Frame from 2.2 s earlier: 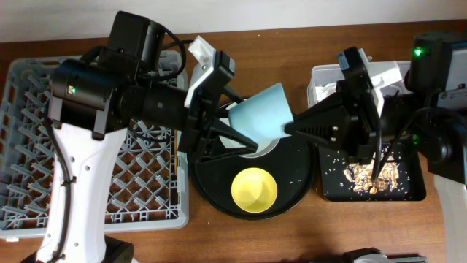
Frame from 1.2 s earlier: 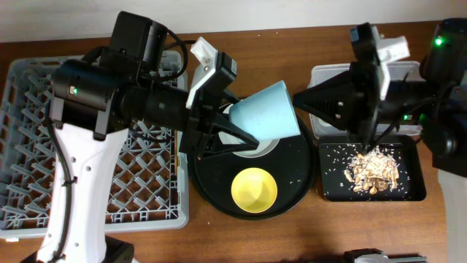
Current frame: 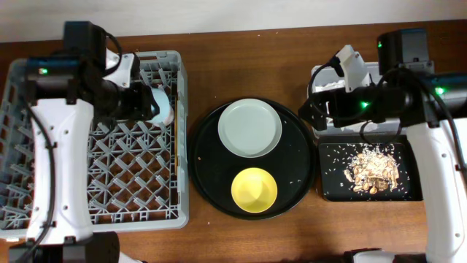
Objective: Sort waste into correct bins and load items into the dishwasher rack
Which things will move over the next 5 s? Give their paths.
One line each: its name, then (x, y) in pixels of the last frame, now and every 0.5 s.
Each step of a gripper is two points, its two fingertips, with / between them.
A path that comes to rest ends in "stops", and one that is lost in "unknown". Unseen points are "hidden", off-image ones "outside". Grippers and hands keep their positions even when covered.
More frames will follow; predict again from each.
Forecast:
light blue cup: (157, 106) (158, 136) (160, 145) stops
yellow bowl: (254, 190) (254, 190) (254, 190) (254, 190) (254, 190) (253, 190) (252, 189) (248, 188) (176, 83) (149, 68) (139, 75)
robot's left gripper: (134, 114)/(157, 111) (143, 143)/(163, 138) (135, 144)/(170, 136) (111, 146)/(148, 134) (245, 167)/(273, 180) (268, 194)/(284, 204) (268, 202)/(275, 206) (267, 203)/(268, 204) (209, 81)/(209, 81) (146, 60)/(146, 60) (101, 78)/(94, 60)
robot's right gripper: (300, 113)/(334, 106) (299, 112)/(332, 106) (299, 112)/(332, 106) (299, 110)/(332, 104) (311, 98)/(347, 98) stops

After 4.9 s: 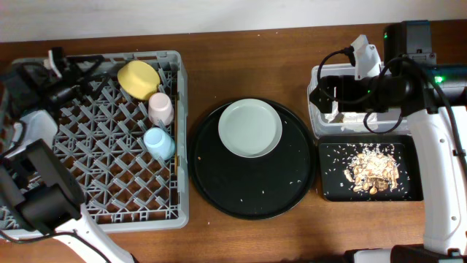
pale grey plate: (250, 128) (250, 128) (250, 128) (245, 128) (240, 129) (202, 93) (176, 94) (154, 106) (133, 118) stops
round black tray: (252, 159) (252, 159) (252, 159) (252, 158) (251, 157) (250, 148) stops
robot's left gripper: (110, 75)/(104, 59) (149, 76)/(174, 61) (271, 141)/(288, 148) (272, 139)/(280, 142) (277, 142)/(277, 142) (235, 90)/(235, 90) (134, 92)/(134, 92) (130, 98)/(131, 98) (101, 103)/(120, 91) (109, 110)/(152, 107) (108, 111)/(151, 108)
robot's right gripper: (312, 98)/(347, 98) (312, 98)/(347, 98) (312, 98)/(347, 98) (312, 98)/(347, 98) (312, 98)/(347, 98) (312, 98)/(347, 98) (312, 98)/(347, 98) (312, 98)/(347, 98) (312, 98)/(347, 98) (312, 98)/(347, 98) (391, 165)/(455, 151)

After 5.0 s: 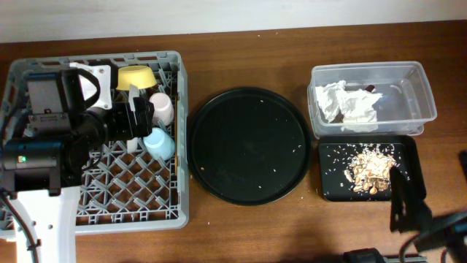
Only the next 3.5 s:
robot's left gripper: (108, 111)/(151, 108) (108, 111)/(151, 108) (108, 111)/(151, 108) (108, 111)/(151, 108) (99, 174)/(147, 175) (91, 159)/(142, 162) (108, 173)/(148, 167) (108, 173)/(148, 167)
robot's right gripper: (391, 165)/(455, 151) (335, 151)/(380, 142) (323, 160)/(362, 154) stops

